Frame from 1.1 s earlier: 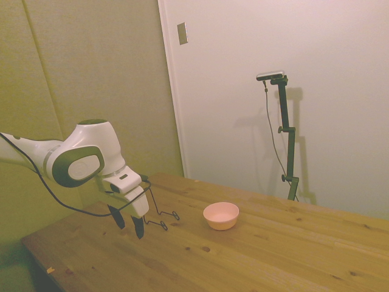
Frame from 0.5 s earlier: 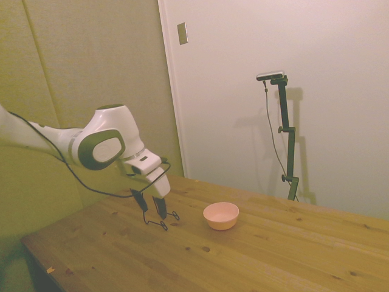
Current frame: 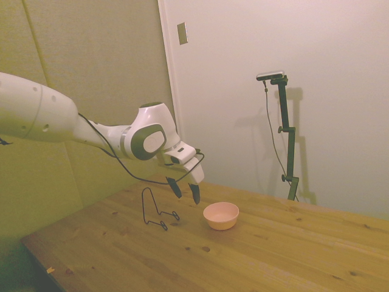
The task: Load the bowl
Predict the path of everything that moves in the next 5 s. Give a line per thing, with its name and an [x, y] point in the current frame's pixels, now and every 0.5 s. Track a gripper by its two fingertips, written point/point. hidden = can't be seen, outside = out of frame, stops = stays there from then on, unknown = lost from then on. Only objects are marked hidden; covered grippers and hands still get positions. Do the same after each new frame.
pink bowl: [221, 216] [221, 216] [221, 216] [222, 216] [225, 217] [226, 217] [211, 209] [183, 195] [166, 195] [162, 198] [158, 202]
gripper: [197, 201]/[181, 195] [213, 203]/[199, 197] [218, 215]/[203, 209] [219, 216]/[209, 212] [217, 217]/[213, 215] [217, 213]/[217, 213] [199, 200]/[199, 200] [171, 188]/[171, 188] [156, 183]/[156, 183] [152, 187]/[152, 187] [150, 190]/[150, 190]

